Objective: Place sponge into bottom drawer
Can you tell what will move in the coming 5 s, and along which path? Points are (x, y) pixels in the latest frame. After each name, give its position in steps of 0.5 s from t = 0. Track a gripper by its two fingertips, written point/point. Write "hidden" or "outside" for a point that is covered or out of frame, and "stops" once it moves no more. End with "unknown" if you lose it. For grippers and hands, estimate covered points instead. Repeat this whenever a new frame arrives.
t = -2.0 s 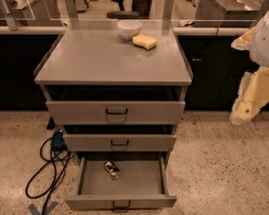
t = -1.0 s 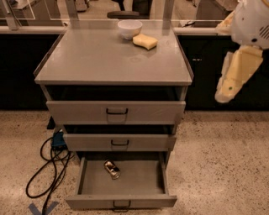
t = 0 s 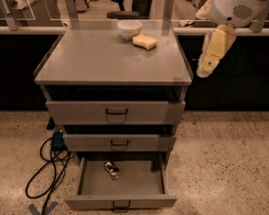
robot gripper: (202, 75)/(197, 16) (184, 66)/(177, 23) (172, 63)/(167, 26) (163, 58)/(162, 29) (161, 48)/(161, 30) (158, 37)/(160, 30) (156, 32)/(157, 29) (144, 33)/(147, 29) (135, 22)/(138, 18) (134, 30)/(138, 25) (129, 42)/(137, 32)

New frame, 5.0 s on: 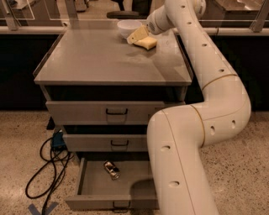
yellow sponge: (145, 42) (145, 42) (145, 42) (145, 42) (145, 42) (143, 42) (138, 42) (145, 32) (152, 22) (156, 18) (156, 26)
robot gripper: (129, 42)/(137, 32) (127, 45)/(137, 35) (128, 47)/(139, 36) (131, 51)/(143, 38) (132, 53)/(145, 39) (133, 53)/(144, 41) (133, 52)/(143, 43) (143, 41)/(150, 33) (152, 30)/(157, 24) (159, 25)/(163, 20) (160, 32)/(165, 27)

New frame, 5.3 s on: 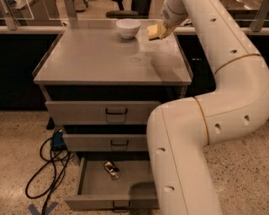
yellow sponge: (156, 32) (173, 25) (178, 20) (172, 20) (157, 27) (156, 16) (146, 22) (133, 35) (125, 46) (143, 37) (179, 26)
robot gripper: (161, 37)/(166, 32) (179, 28)/(184, 24) (185, 23)/(189, 20) (180, 23)/(183, 19) (166, 29)/(169, 25) (166, 19)/(169, 15) (156, 24)/(160, 20) (143, 35)/(147, 31) (136, 44)/(140, 40) (154, 37)/(158, 33) (191, 29)/(195, 24)

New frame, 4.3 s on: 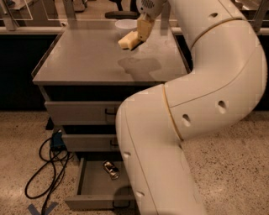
yellow sponge: (131, 41) (167, 29) (196, 25) (220, 23) (214, 35) (200, 48) (201, 52) (203, 58) (206, 71) (205, 77) (182, 86)
robot gripper: (142, 40)/(145, 36) (179, 31)/(182, 27) (208, 28)/(211, 24) (233, 28)/(235, 24) (227, 38)/(230, 34) (214, 50)/(216, 46) (215, 53)/(218, 49) (218, 60)/(221, 55) (224, 72)/(227, 67) (223, 79)/(225, 74) (197, 88)/(199, 83)

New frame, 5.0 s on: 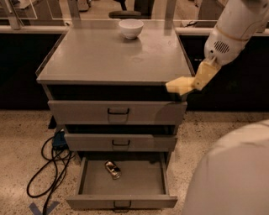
yellow sponge: (182, 86) (179, 97) (176, 108) (172, 122) (173, 130) (177, 135) hidden hidden hidden hidden hidden
robot gripper: (197, 88)/(199, 83) (193, 99)/(195, 95) (188, 111)/(191, 107) (183, 125)/(186, 121) (182, 133)/(186, 129) (186, 138)/(190, 134) (179, 148)/(183, 144) (169, 154)/(173, 151) (164, 155)/(168, 152) (159, 156)/(163, 153) (166, 155)/(170, 152)

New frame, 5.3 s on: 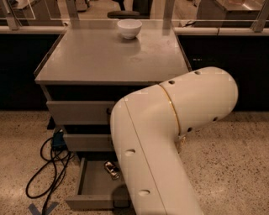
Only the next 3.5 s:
robot gripper: (175, 154)/(179, 151) (165, 159)/(169, 155) (165, 161)/(171, 155) (164, 164)/(172, 154) (164, 165)/(174, 153) stops

